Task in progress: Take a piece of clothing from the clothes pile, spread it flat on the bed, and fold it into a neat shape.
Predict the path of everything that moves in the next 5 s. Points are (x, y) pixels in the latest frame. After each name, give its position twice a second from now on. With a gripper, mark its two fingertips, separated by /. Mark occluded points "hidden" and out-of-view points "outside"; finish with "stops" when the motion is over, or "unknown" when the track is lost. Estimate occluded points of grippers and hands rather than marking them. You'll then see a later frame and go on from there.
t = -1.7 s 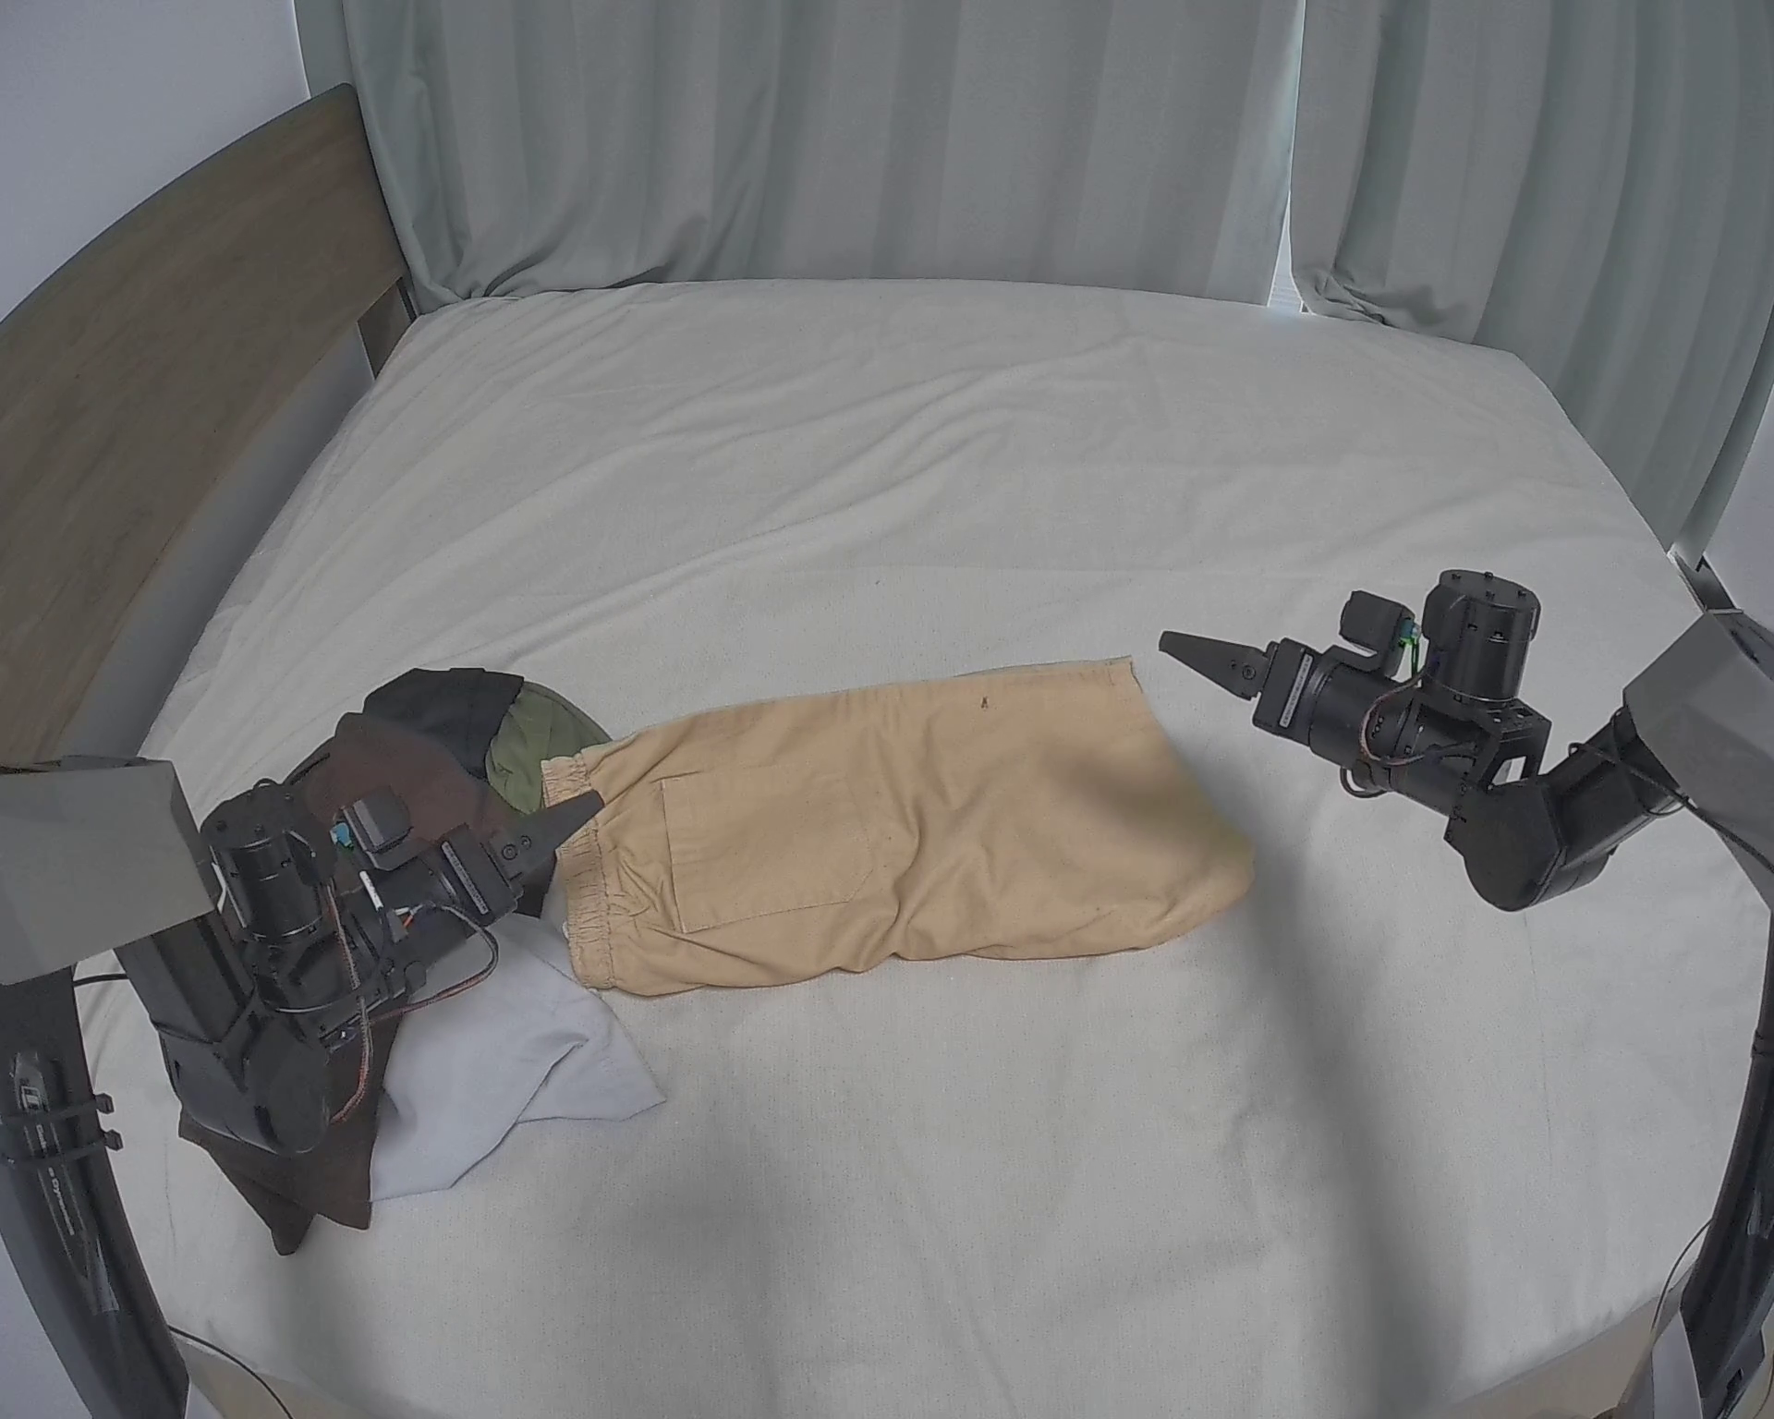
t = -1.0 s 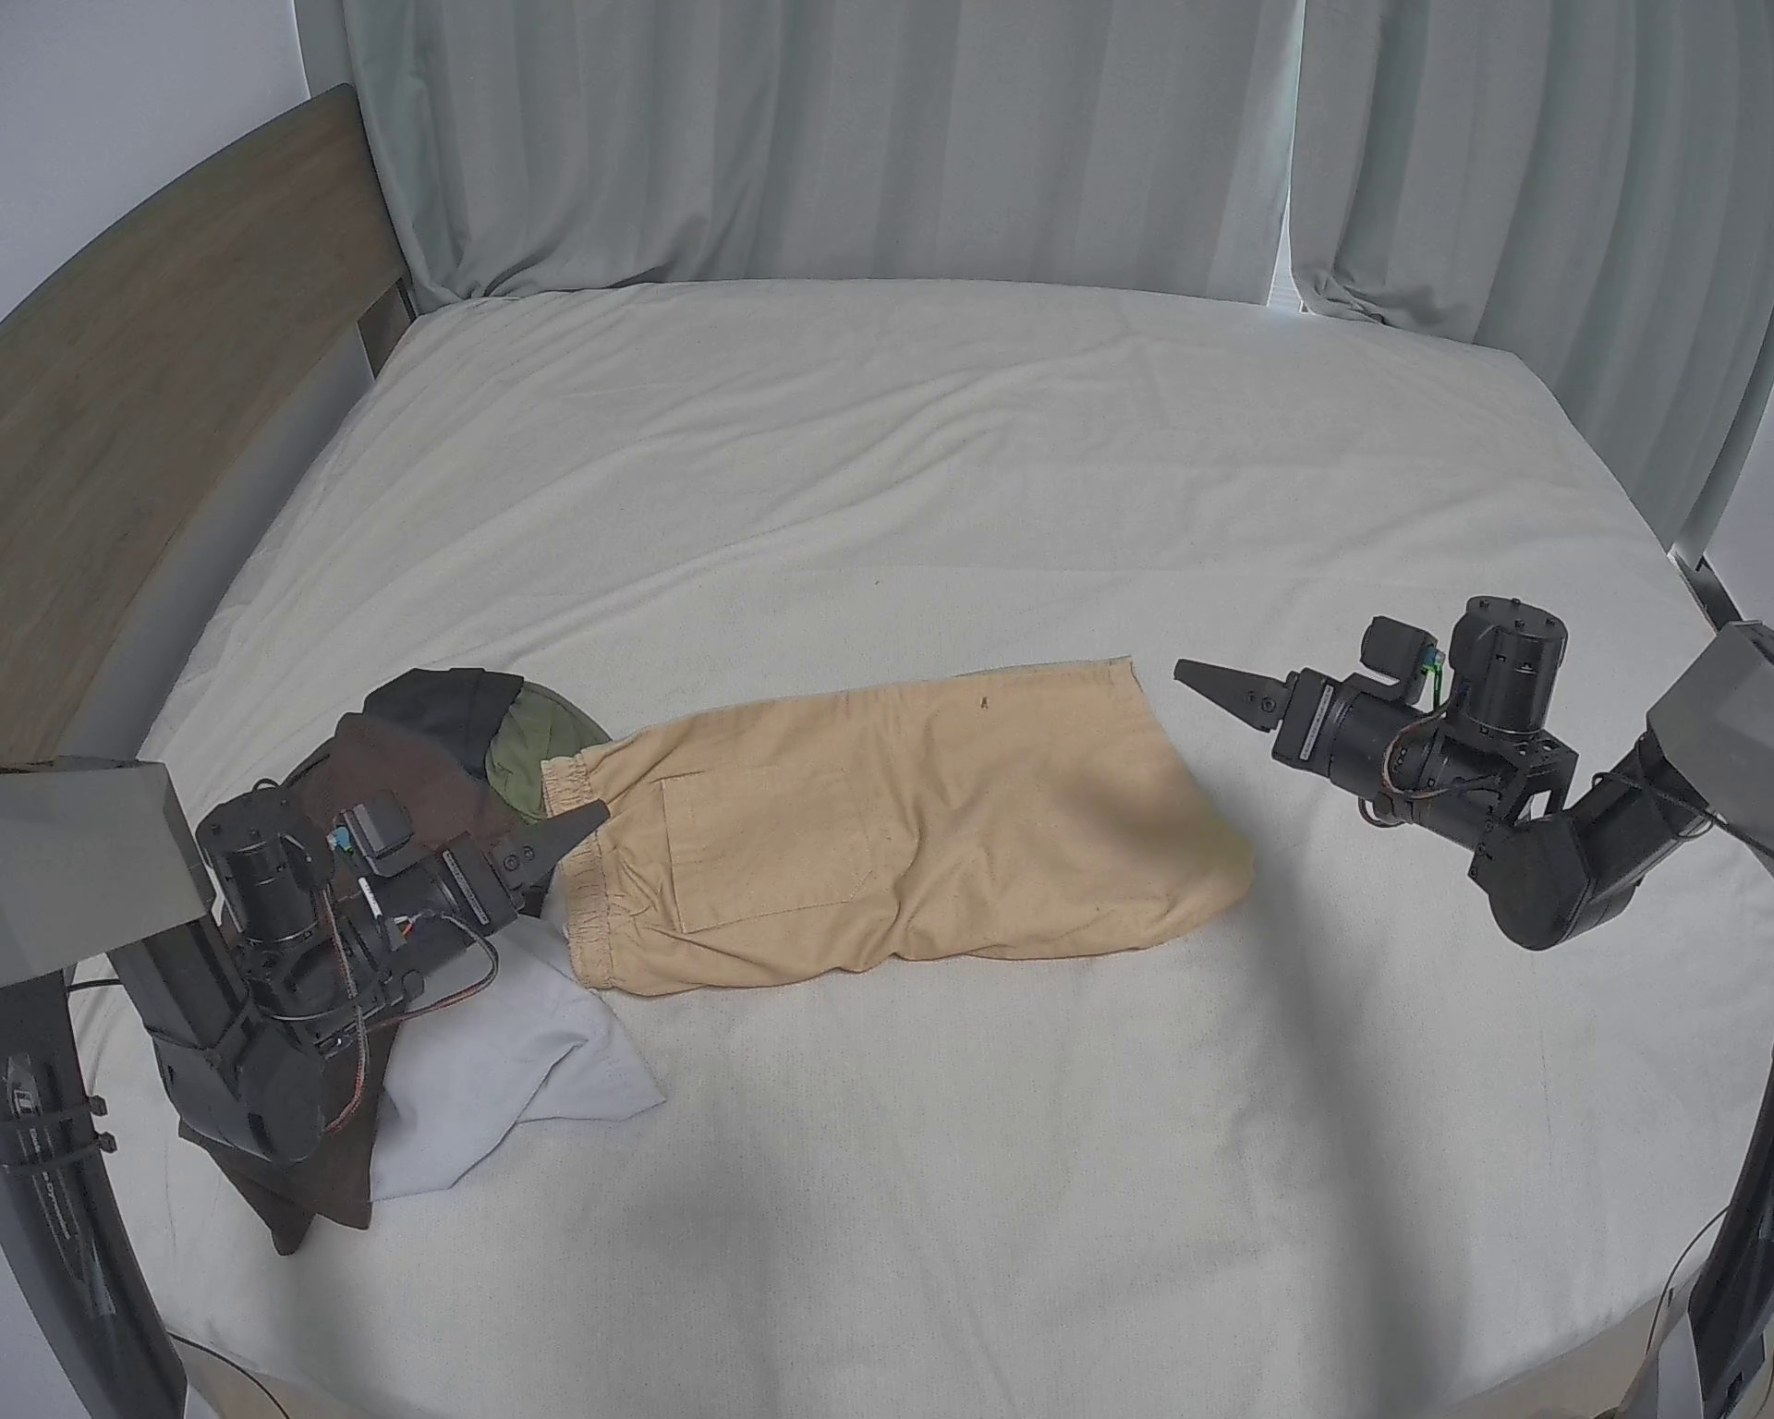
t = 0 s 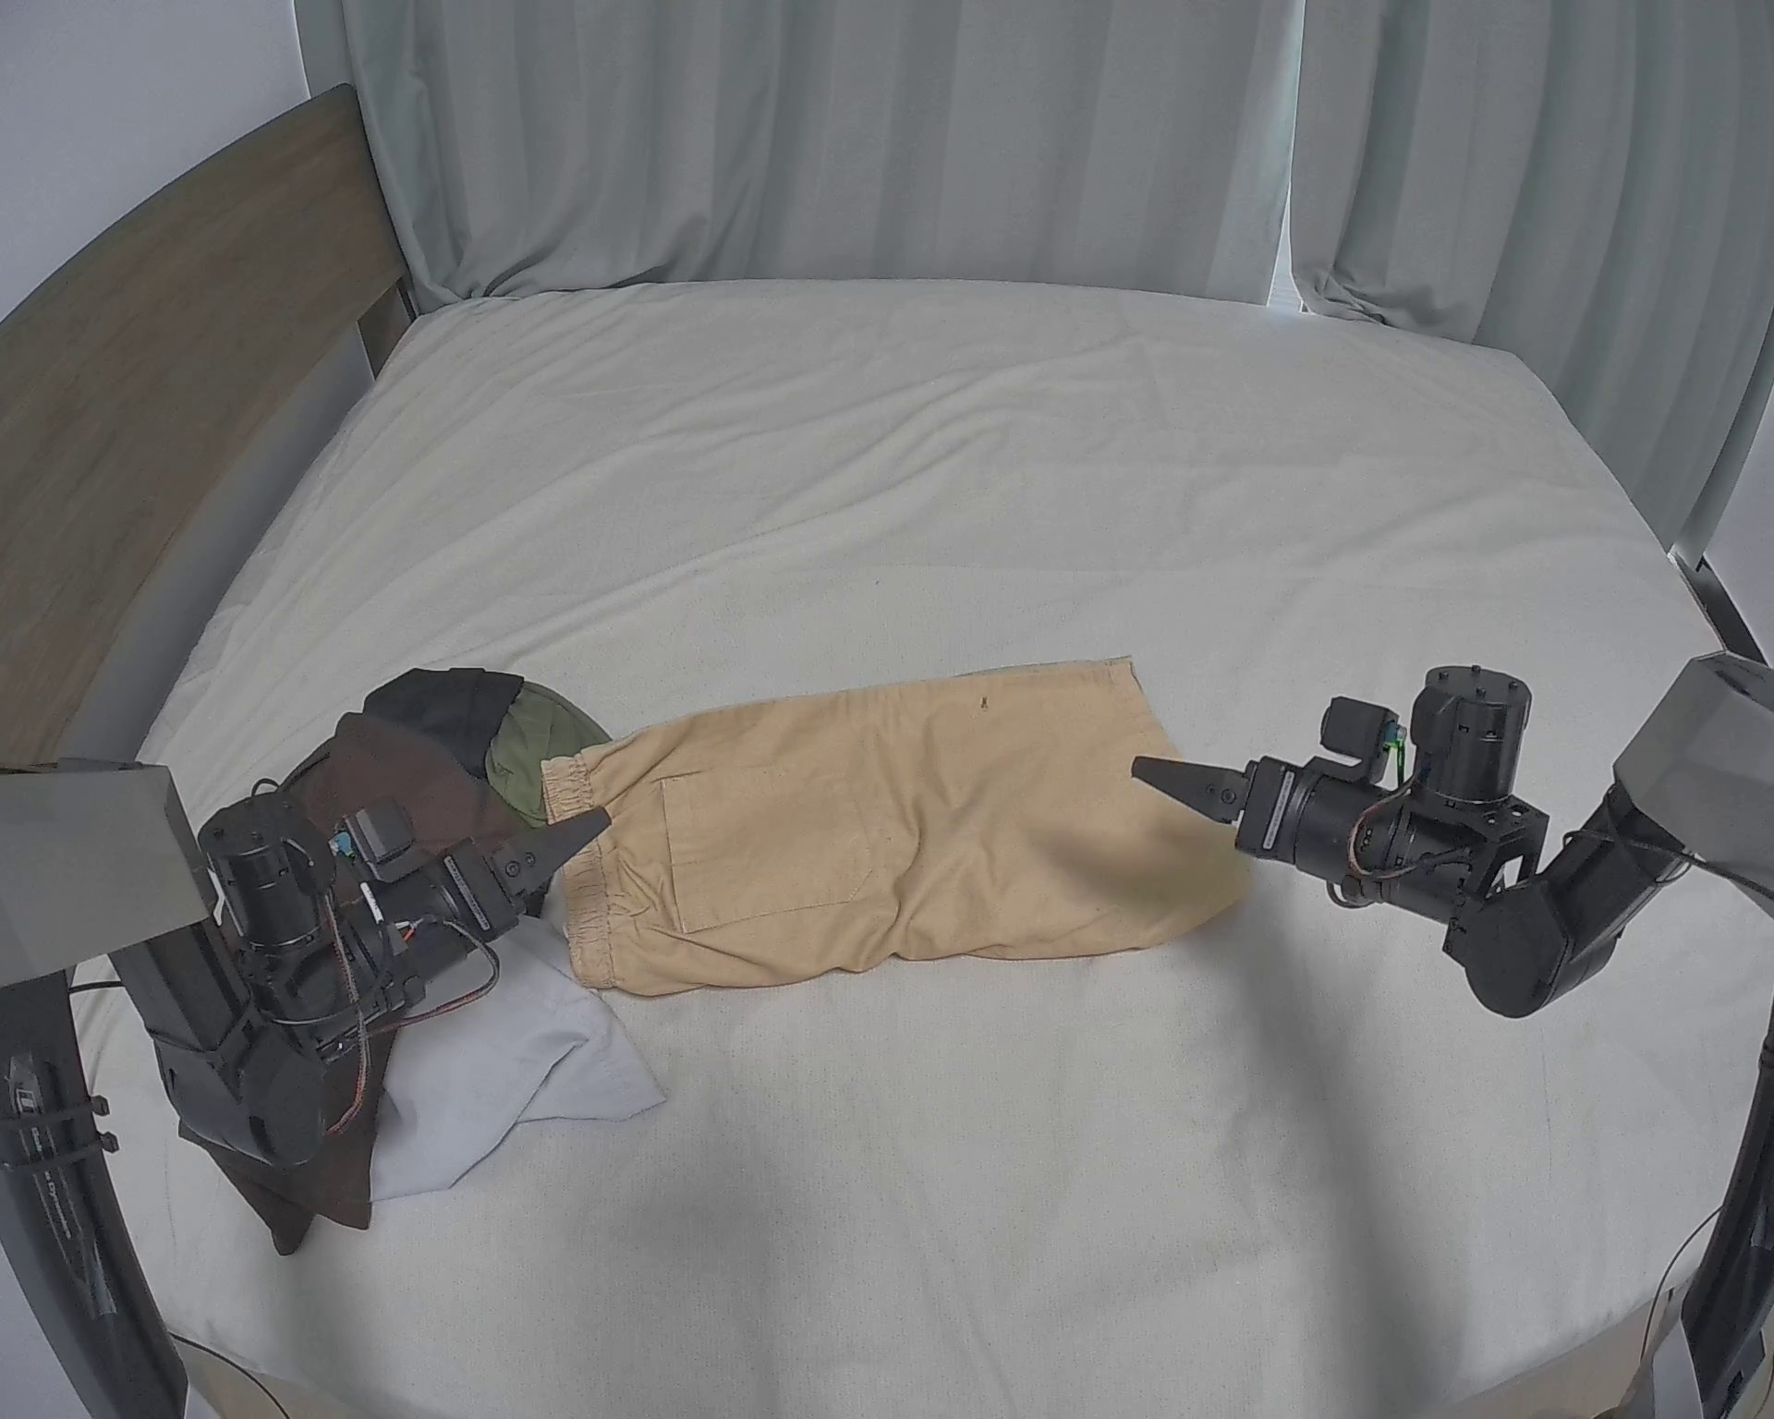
khaki shorts: (895, 826) (895, 826) (895, 826) (895, 826) (895, 826) (895, 826) (898, 829) (908, 837) (919, 845) (950, 883) (995, 942)
robot's right gripper: (1142, 757)/(1218, 776) (1116, 820)/(1196, 846) (1111, 881)/(1192, 906) (1095, 902)/(1174, 933) (1048, 886)/(1121, 926) (1005, 871)/(1078, 913) (1045, 894)/(1052, 898) (1063, 903)/(1069, 906) (1082, 910)/(1088, 914) (1121, 937)/(1127, 940) (1188, 1029)/(1195, 1031)

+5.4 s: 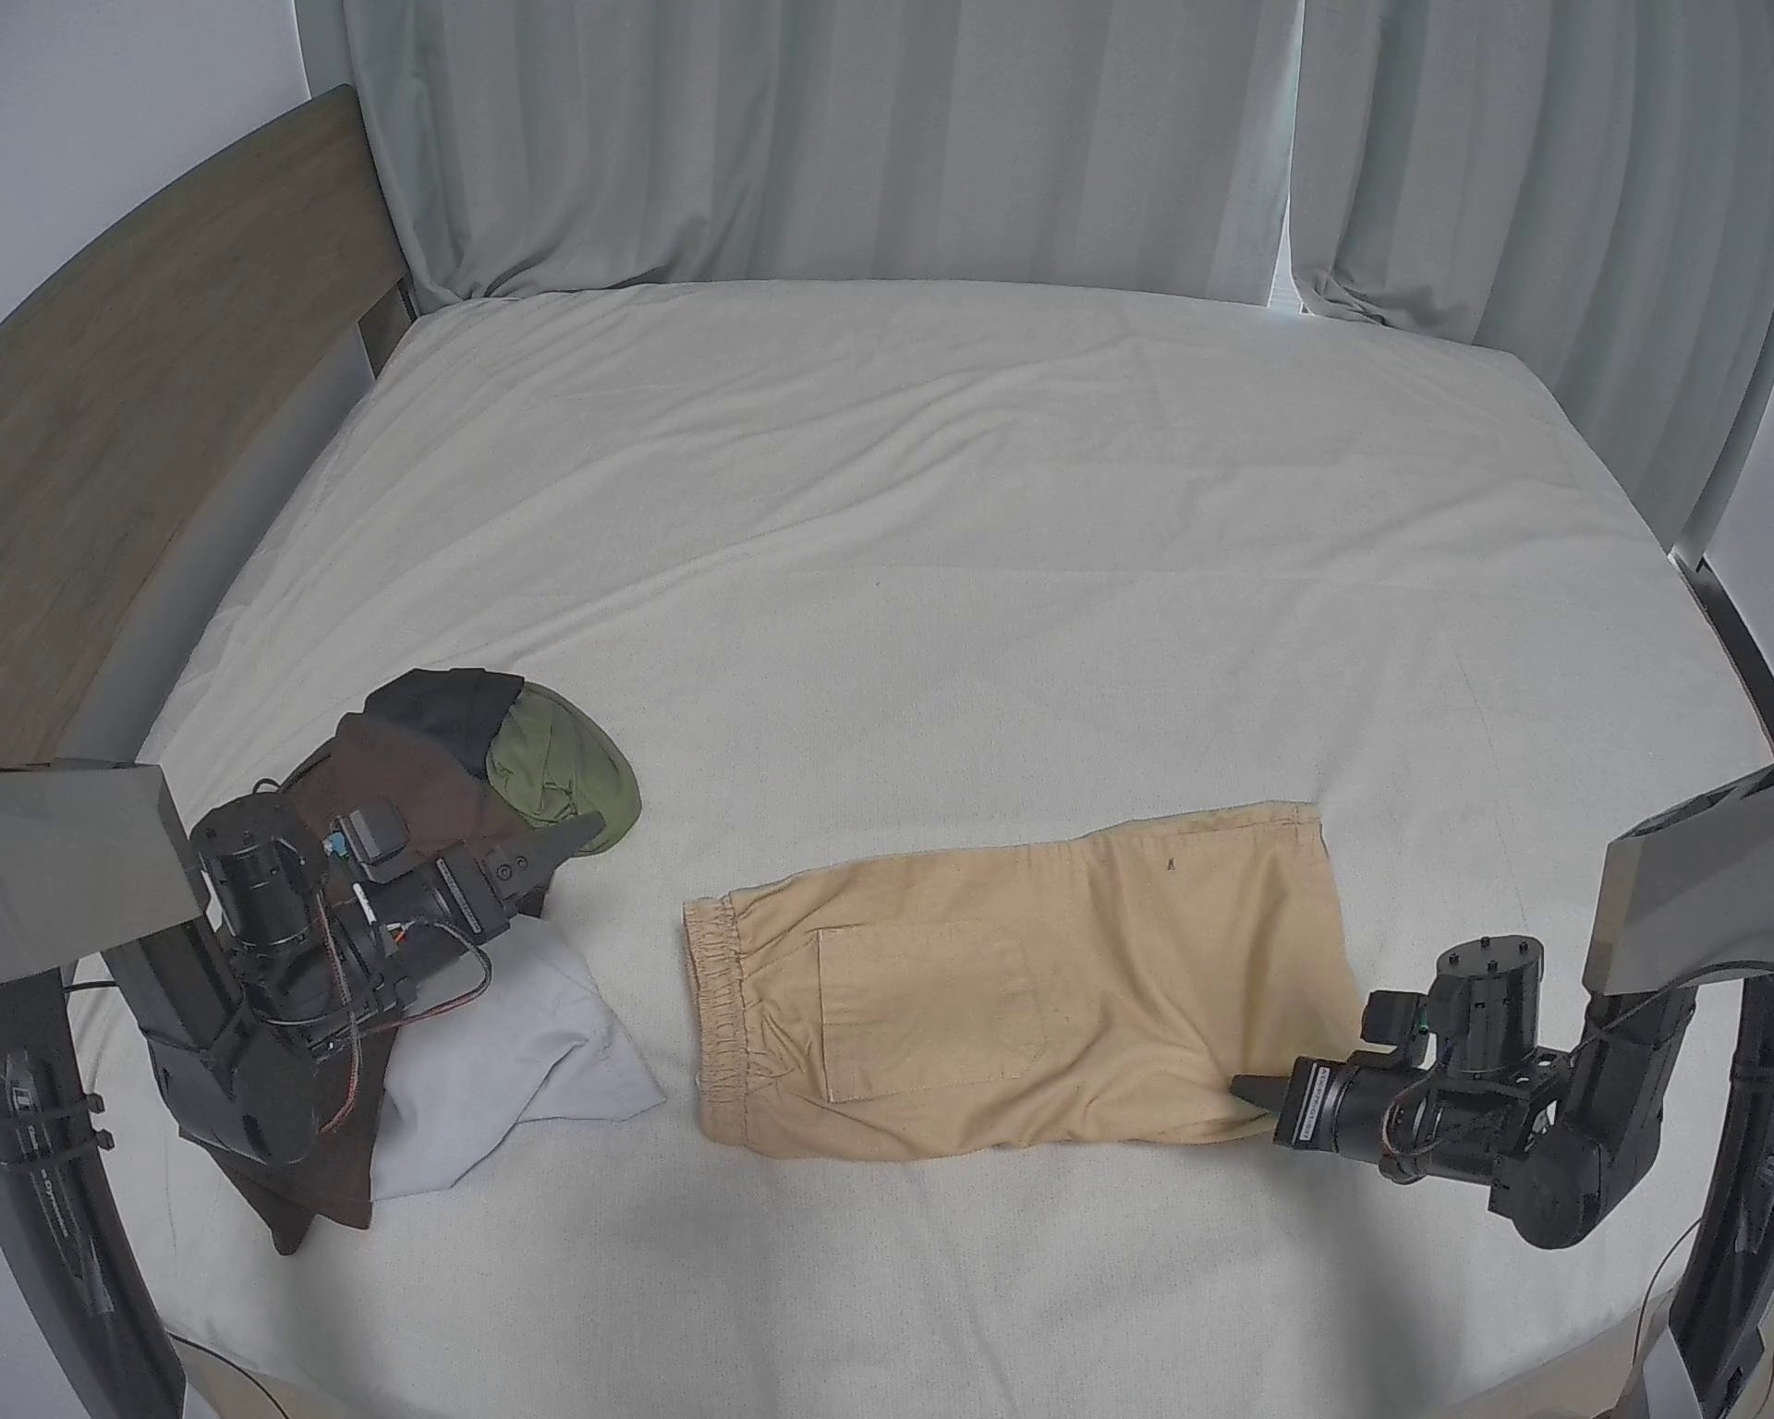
robot's left gripper: (537, 855)/(594, 820) (551, 863)/(609, 831) (556, 870)/(619, 848) (558, 872)/(621, 851) (574, 890)/(638, 871) (638, 959)/(708, 946) (652, 1006)/(724, 997) (681, 1065)/(755, 1061) (740, 1042)/(810, 1031) (763, 1010)/(812, 996) (767, 1009)/(776, 1007)
robot's right gripper: (1239, 1078)/(1246, 1079) (1192, 1138)/(1282, 1139) (1141, 1214)/(1229, 1191) (1119, 1131)/(1200, 1099) (1182, 983)/(1232, 953) (1242, 902)/(1287, 882) (1275, 854)/(1316, 836) (1299, 833)/(1339, 818) (1297, 838)/(1337, 822) stops

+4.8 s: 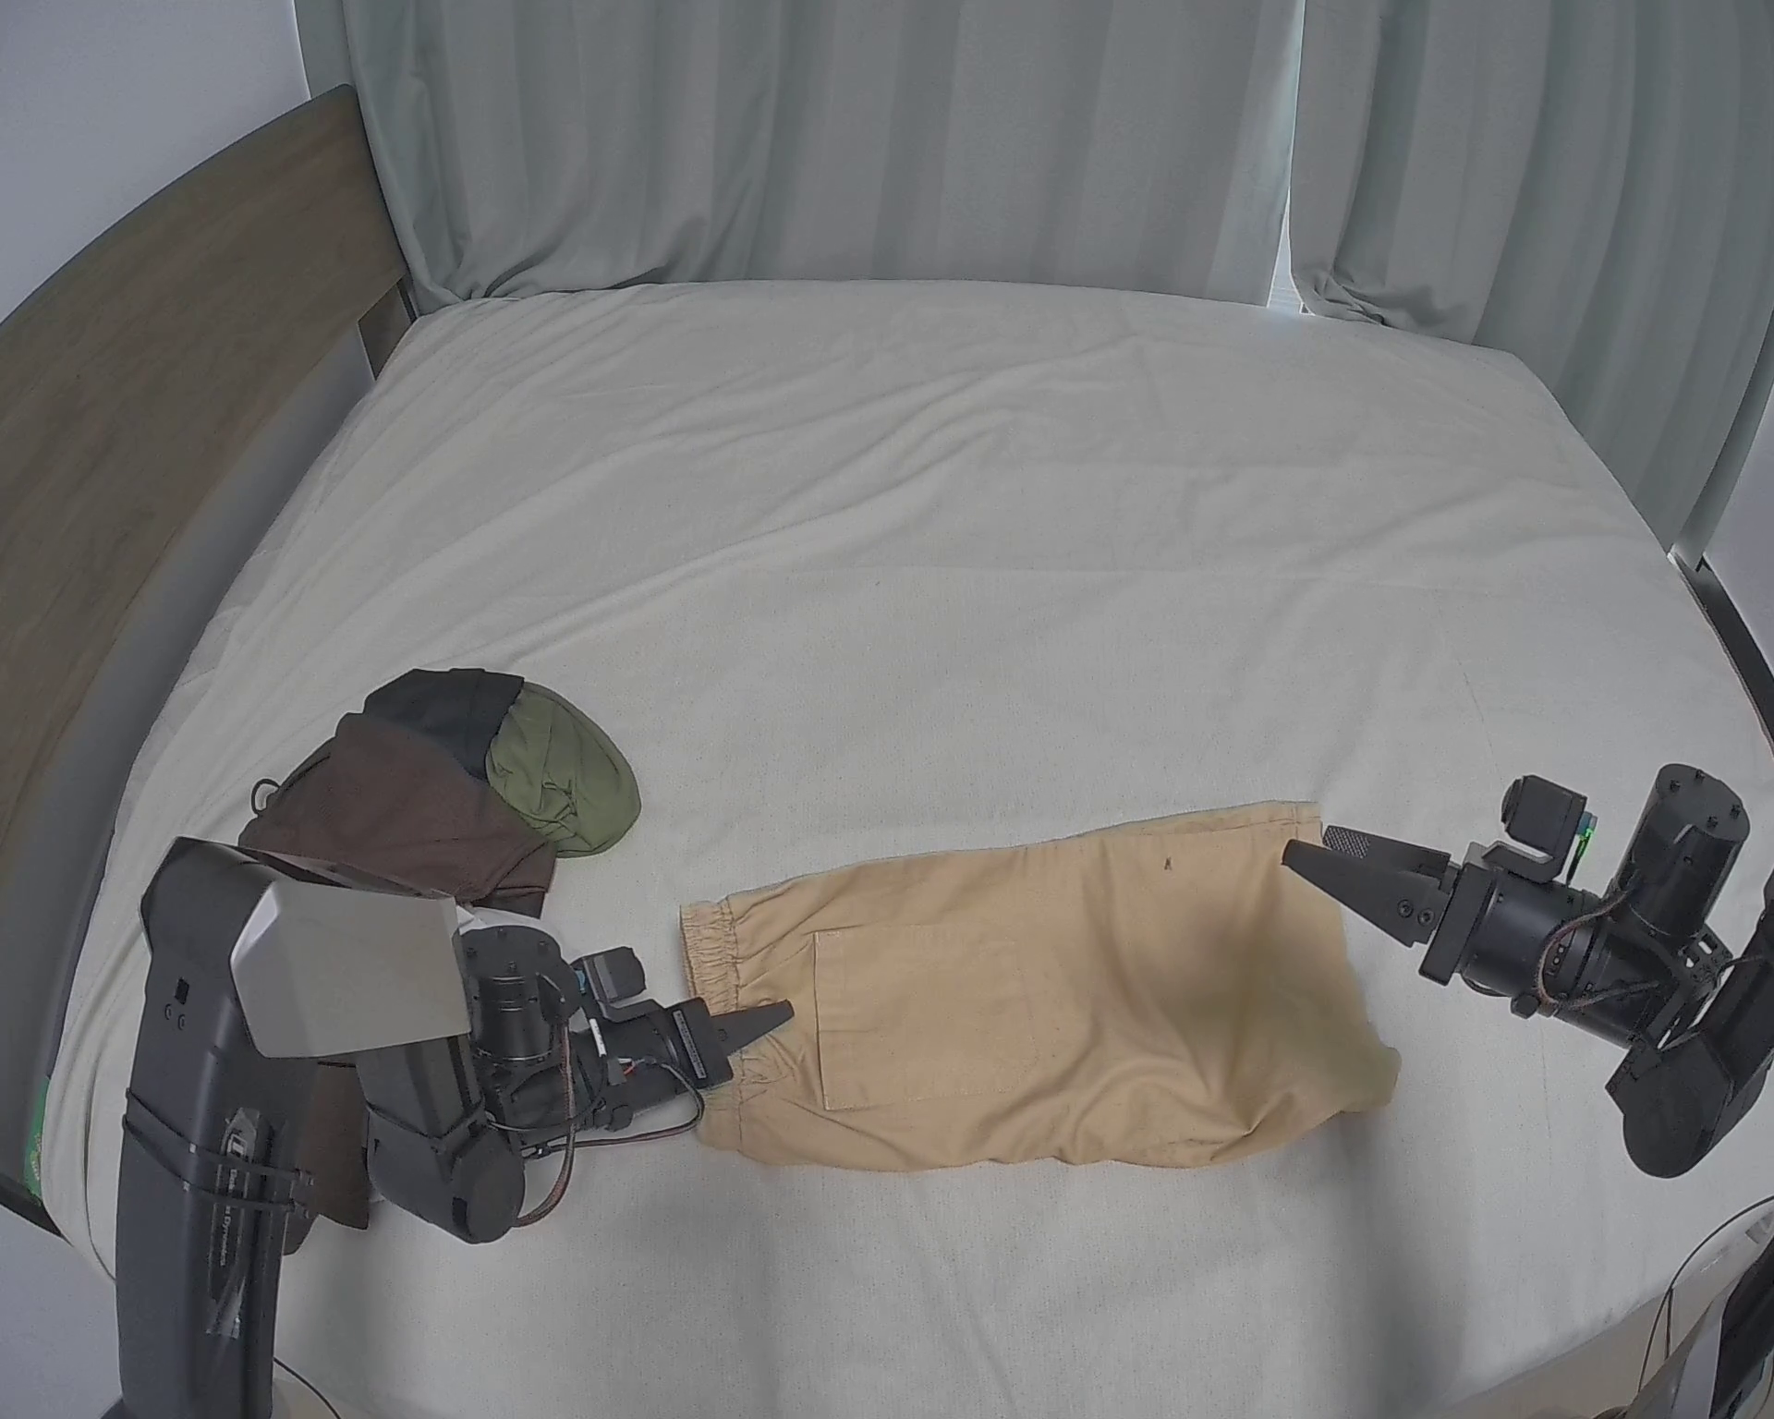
khaki shorts: (1034, 998) (1023, 1001) (962, 1003) (906, 1003) (873, 1003) (878, 1003) (910, 995) (955, 988) (987, 992) (1017, 999) (1038, 1005)
robot's left gripper: (777, 1009)/(787, 1006) (753, 1007)/(762, 1005) (674, 980)/(681, 978) (616, 969)/(622, 966) (561, 961)/(566, 957) (606, 957)/(611, 953) (694, 916)/(699, 912) (788, 882)/(794, 878) (860, 904)/(868, 900) (944, 905)/(952, 901) (1020, 916)/(1028, 910)
robot's right gripper: (1294, 843)/(1334, 827) (1281, 863)/(1323, 846) (1234, 926)/(1282, 898) (1212, 958)/(1261, 926) (1195, 982)/(1246, 948) (1197, 979)/(1248, 946) (1204, 966)/(1254, 933) (1210, 958)/(1260, 926) (1220, 940)/(1270, 912) (1244, 910)/(1294, 888) (1260, 889)/(1309, 871)

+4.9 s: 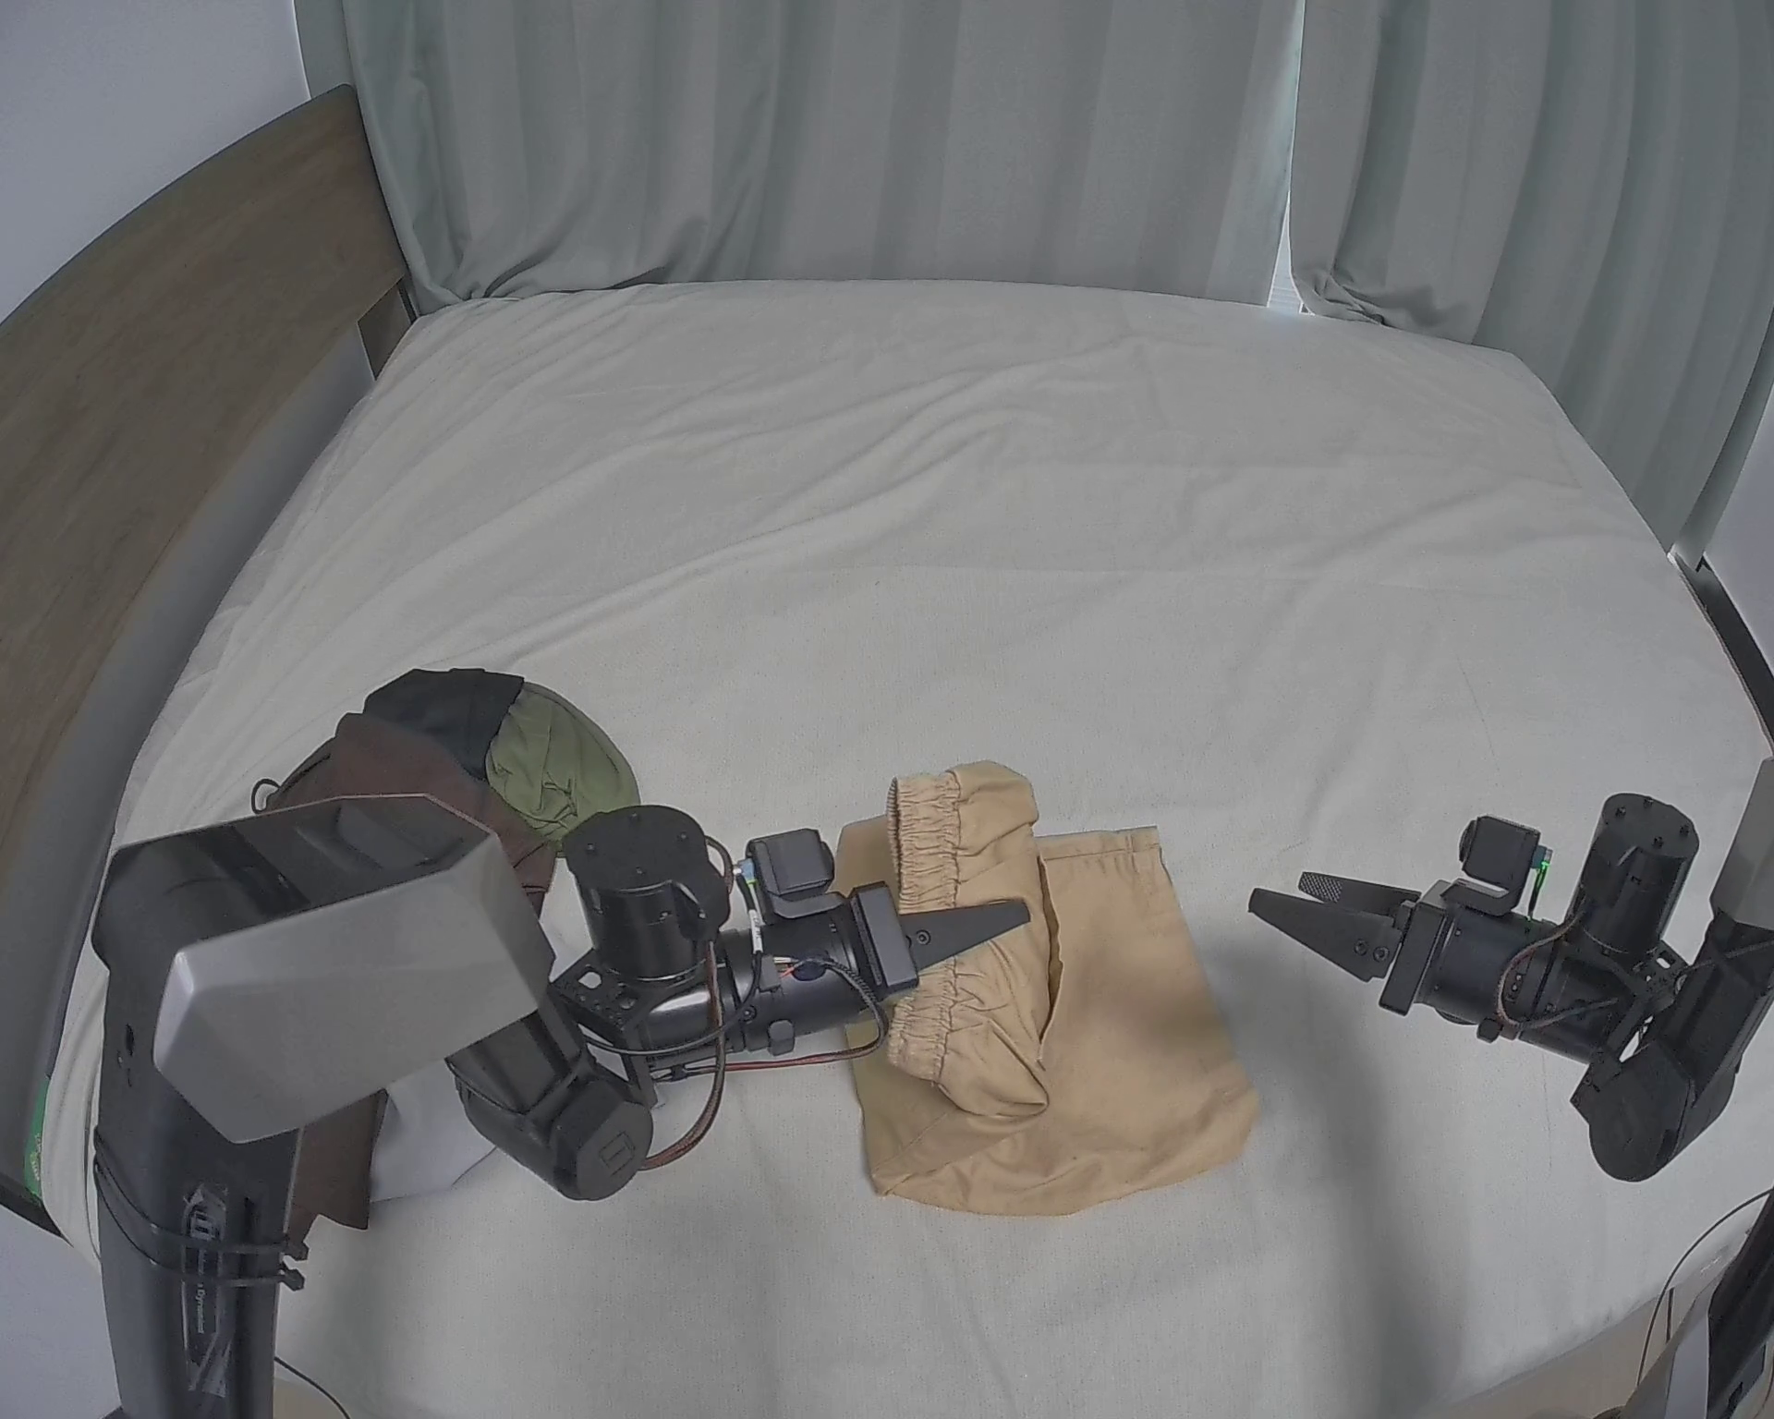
robot's left gripper: (1009, 914)/(1017, 908) (1048, 944)/(1057, 938) (1029, 959)/(1080, 928) (978, 936)/(1043, 893) (745, 845)/(807, 817) (556, 891)/(618, 912) (522, 970)/(601, 1056) (523, 1009)/(602, 1096) stops
robot's right gripper: (1258, 892)/(1307, 874) (1262, 884)/(1312, 866) (1262, 883)/(1311, 865) (1256, 894)/(1305, 874) (1245, 903)/(1295, 879) (1240, 919)/(1291, 894) (1234, 997)/(1296, 973) (1217, 1087)/(1282, 1073) (1155, 1104)/(1217, 1115) (1123, 1091)/(1186, 1101) (1151, 1091)/(1159, 1092)

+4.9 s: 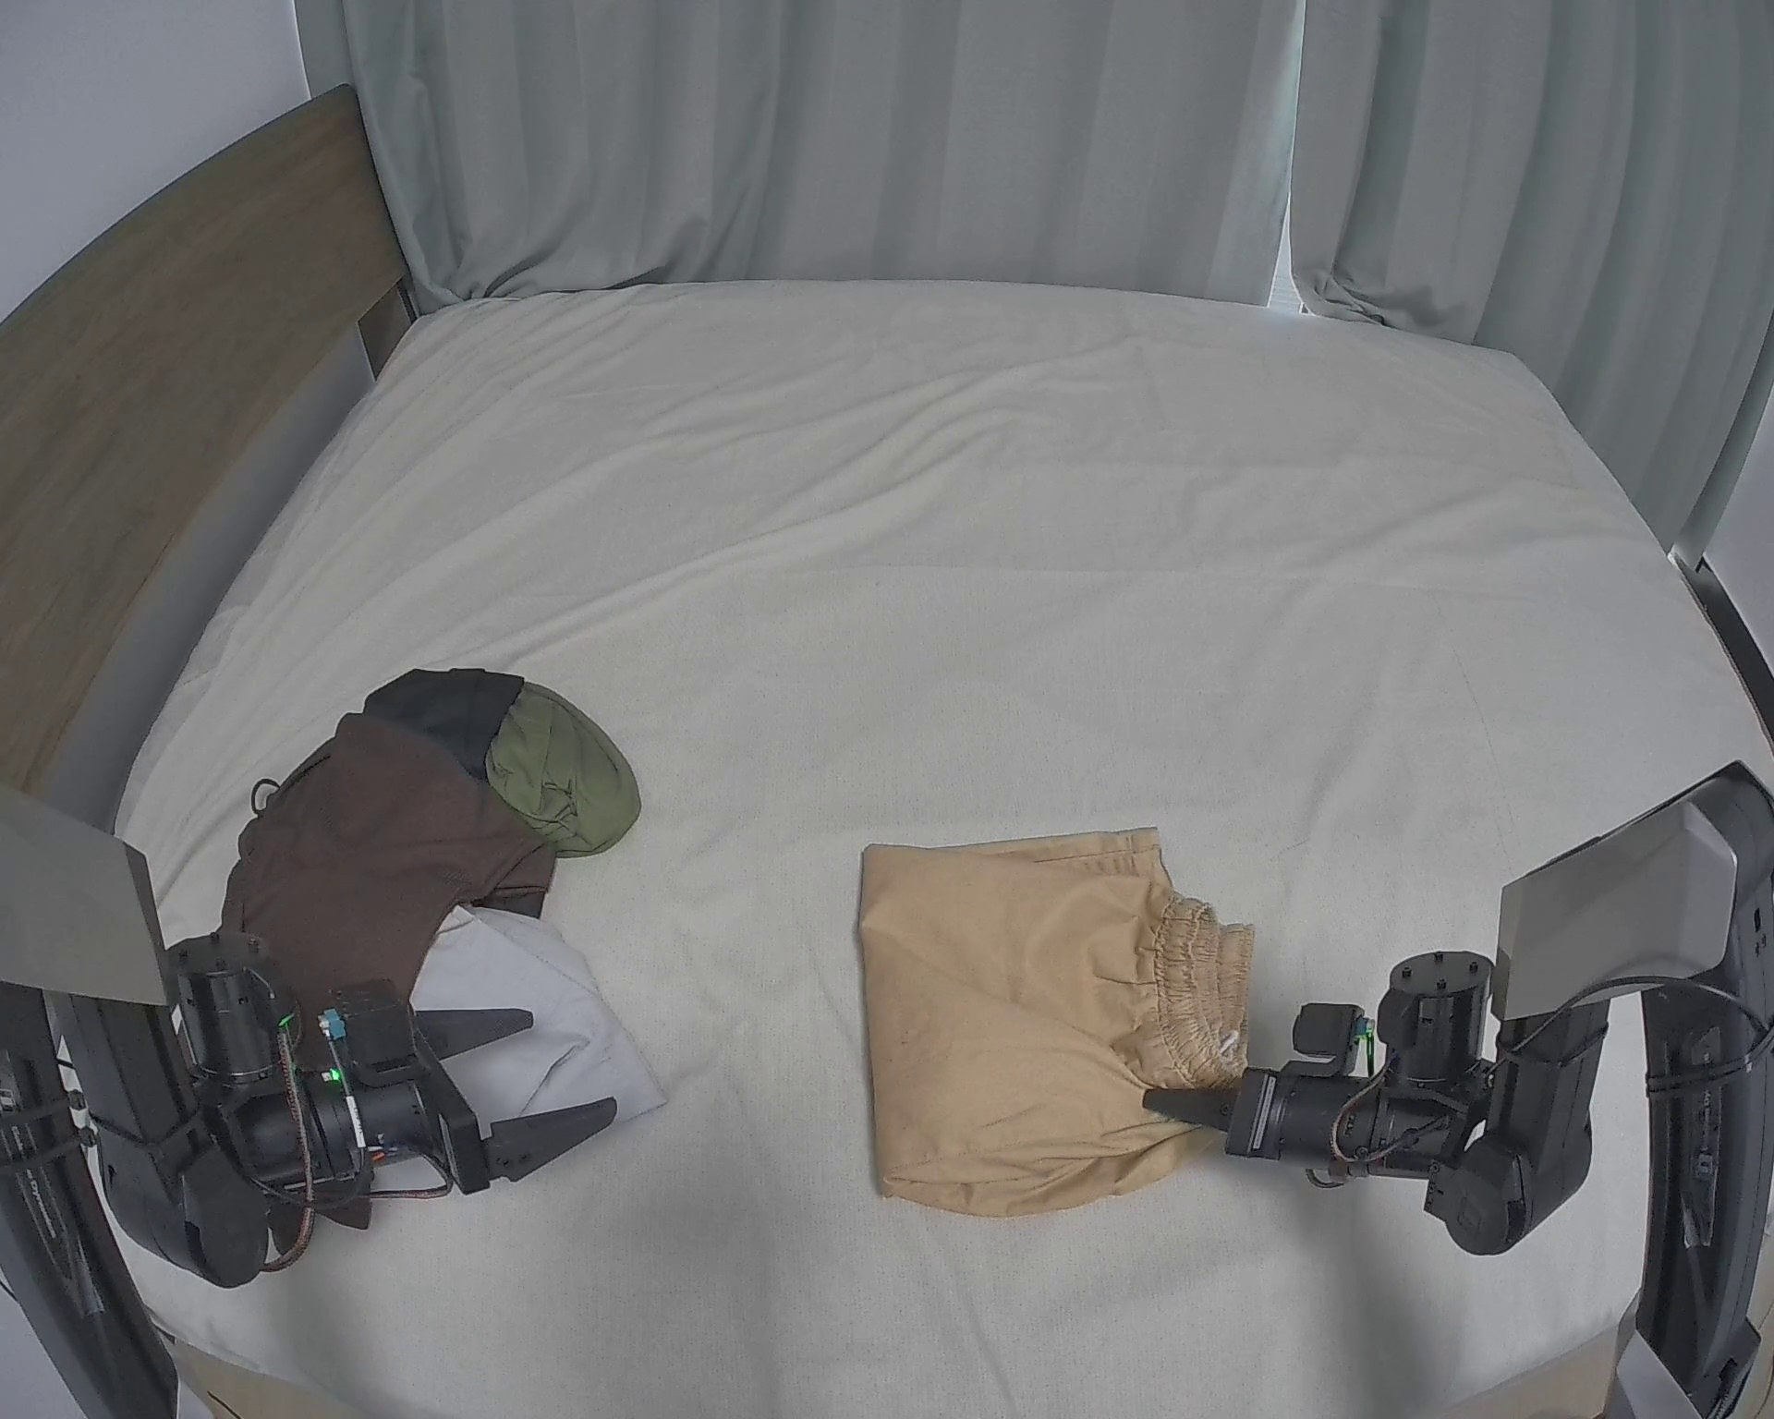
khaki shorts: (1045, 1017) (1032, 1004) (1019, 991) (1006, 952) (989, 807) (973, 662) (964, 635) (964, 590) (963, 654) (964, 770) (969, 785)
robot's left gripper: (530, 1017)/(609, 1104) (531, 1019)/(610, 1107) (534, 1020)/(612, 1110) (536, 1019)/(615, 1109) (539, 1017)/(618, 1109) (540, 1020)/(619, 1111) (548, 1030)/(626, 1122) stops
robot's right gripper: (1150, 1091)/(1159, 1092) (1140, 1077)/(1148, 1077) (1116, 1025)/(1124, 1024) (1090, 912)/(1096, 911) (1076, 757)/(1080, 760) (1060, 573)/(1065, 579) (1029, 557)/(1034, 562) (1036, 507)/(1041, 513) (1024, 597)/(1030, 602) (1037, 804)/(1043, 807) (1025, 866)/(1076, 886)

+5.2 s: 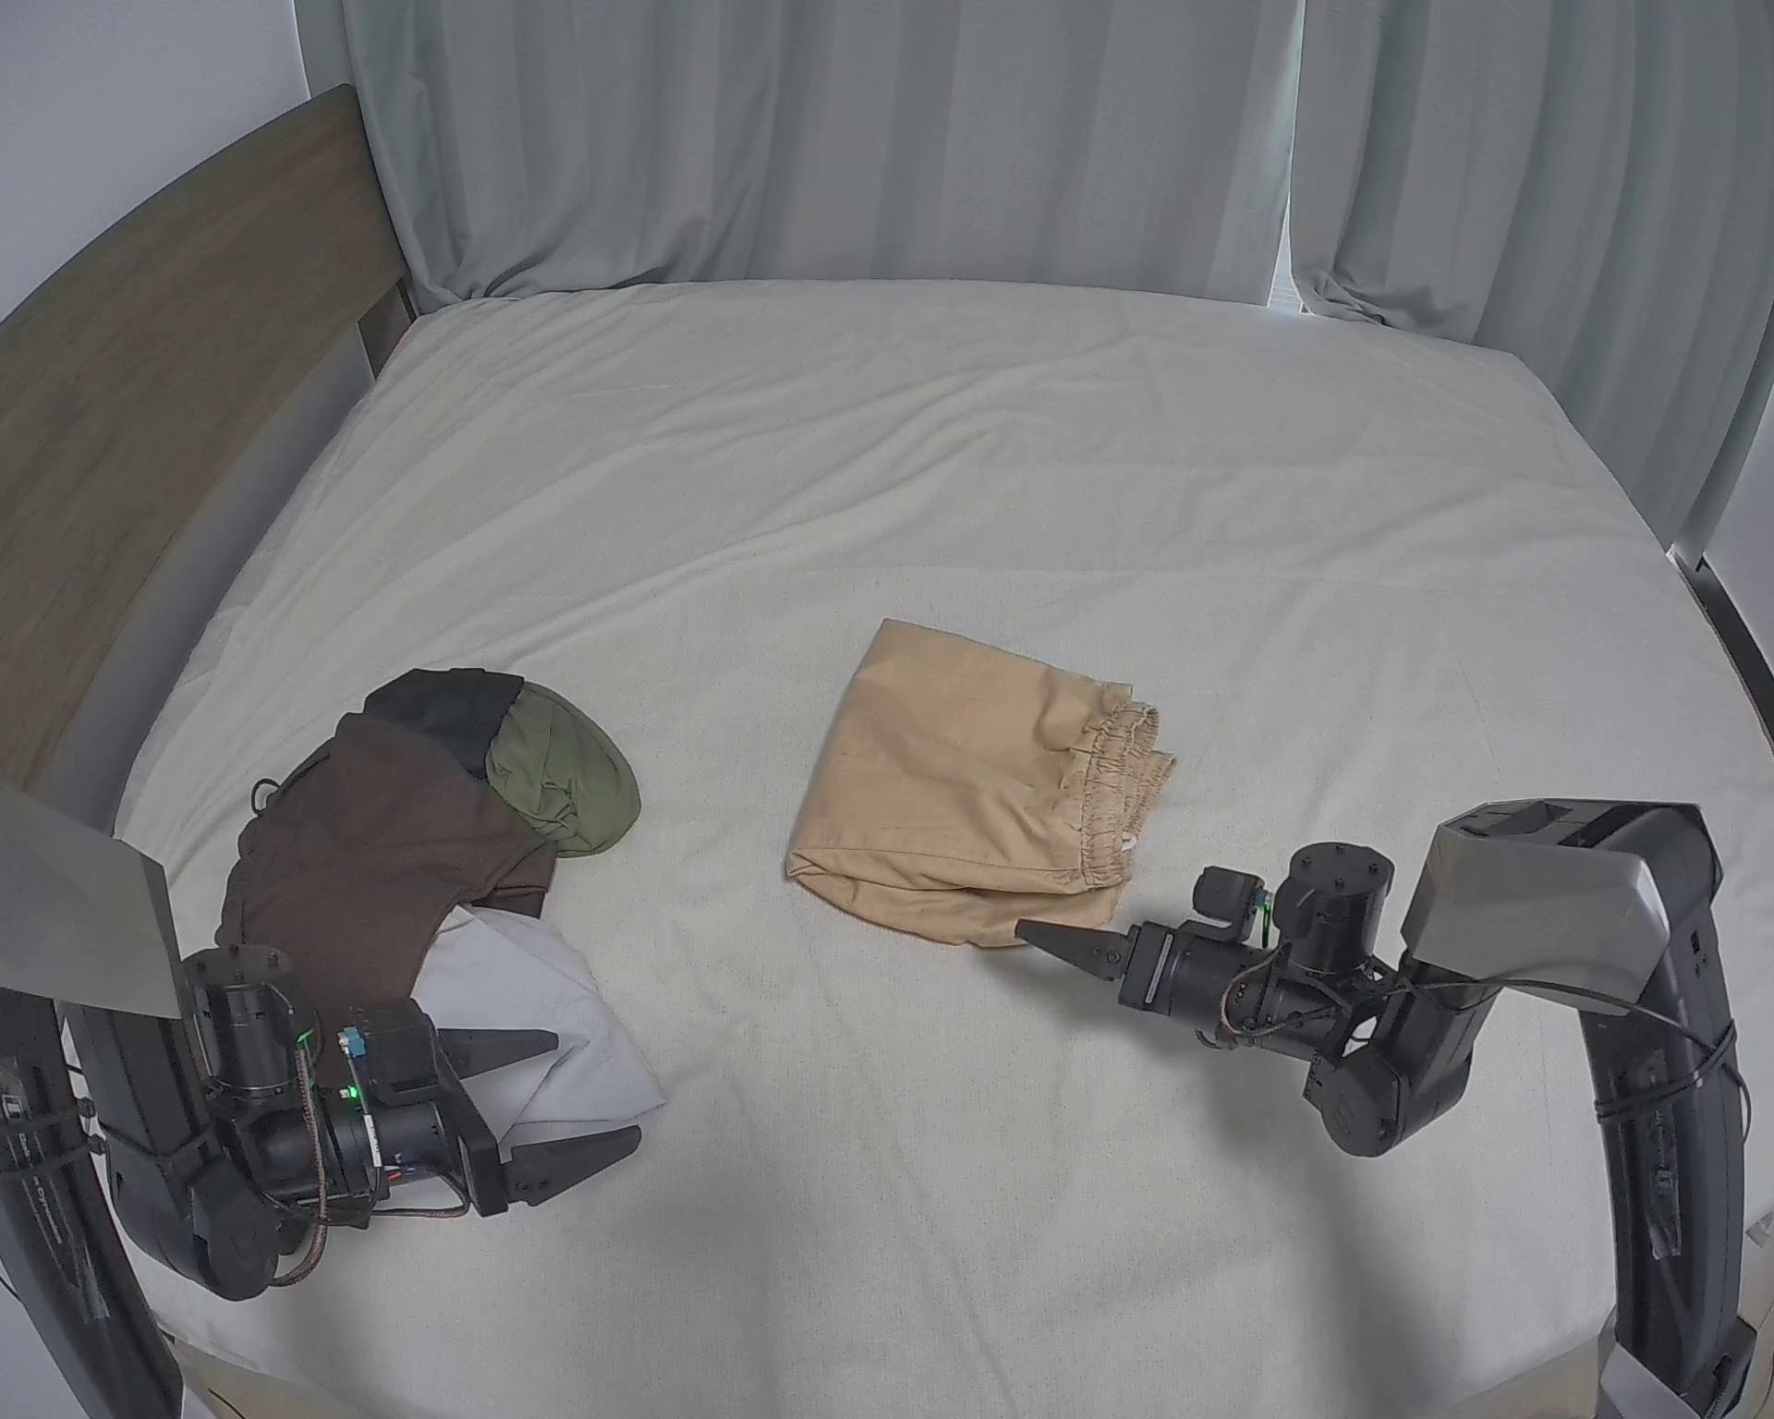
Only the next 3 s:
robot's left gripper: (556, 1039)/(633, 1132) (556, 1037)/(633, 1130) (557, 1040)/(635, 1133) (575, 1044)/(646, 1147) (633, 1006)/(683, 1178) (569, 998)/(643, 1217) (326, 1091)/(423, 1286)
robot's right gripper: (1023, 920)/(1082, 935) (976, 773)/(1030, 804) (993, 748)/(1051, 780) (1015, 771)/(1075, 801) (1155, 632)/(1243, 641) (1520, 636)/(1587, 624) (1714, 952)/outside

